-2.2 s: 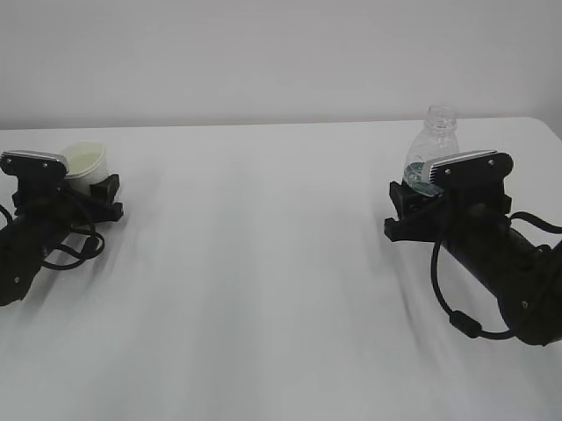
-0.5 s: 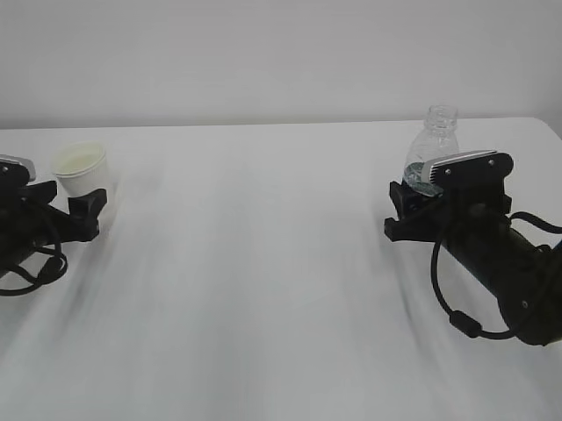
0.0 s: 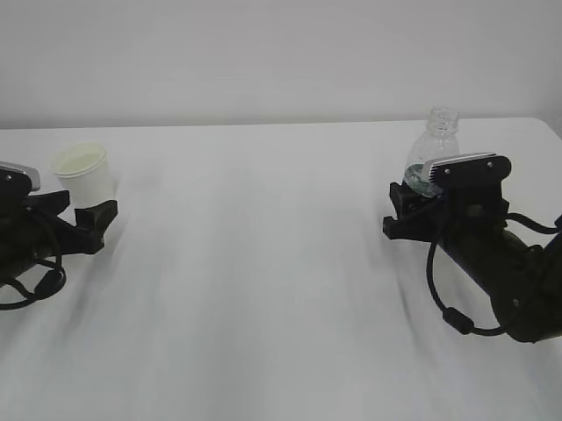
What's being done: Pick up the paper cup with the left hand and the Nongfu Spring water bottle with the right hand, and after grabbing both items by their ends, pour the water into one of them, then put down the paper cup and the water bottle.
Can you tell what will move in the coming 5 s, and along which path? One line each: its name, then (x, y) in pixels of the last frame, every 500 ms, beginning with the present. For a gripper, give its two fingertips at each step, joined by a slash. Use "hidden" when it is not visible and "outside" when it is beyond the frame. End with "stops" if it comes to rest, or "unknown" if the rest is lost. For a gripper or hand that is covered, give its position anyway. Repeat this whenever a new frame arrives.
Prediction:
robot's left gripper: (70, 199)/(110, 206) (71, 200)/(111, 207) (71, 199)/(111, 207) (70, 199)/(110, 206) (70, 199)/(110, 206) (67, 196)/(107, 203) (58, 200)/(99, 206) (43, 208)/(86, 215) (13, 192)/(60, 200) outside/(12, 149) outside
robot's right gripper: (396, 192)/(429, 186) (394, 192)/(426, 186) (398, 188)/(430, 182) (396, 189)/(428, 183) (390, 189)/(432, 180) (392, 194)/(434, 185) (401, 205)/(445, 195) (419, 214)/(466, 205) (437, 224)/(487, 212) (466, 194)/(523, 183) (488, 170)/(548, 159)

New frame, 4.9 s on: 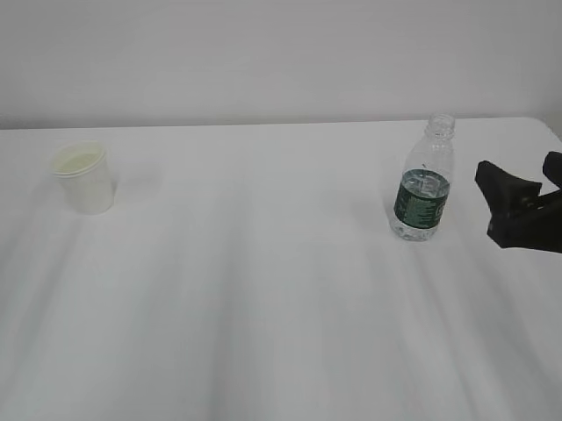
robot's right gripper: (484, 174)/(543, 163) (513, 152)/outside outside outside outside outside outside outside outside stops

